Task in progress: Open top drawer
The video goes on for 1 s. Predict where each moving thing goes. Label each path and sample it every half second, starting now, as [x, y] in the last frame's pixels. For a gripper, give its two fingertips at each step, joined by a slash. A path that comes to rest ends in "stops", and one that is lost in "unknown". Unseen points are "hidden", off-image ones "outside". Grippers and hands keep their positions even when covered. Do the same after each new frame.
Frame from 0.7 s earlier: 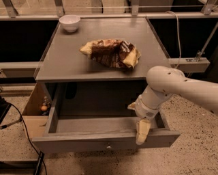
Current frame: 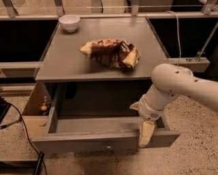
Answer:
robot gripper: [130, 107]/[142, 146] [132, 104]/[144, 144] [133, 98]/[144, 139]

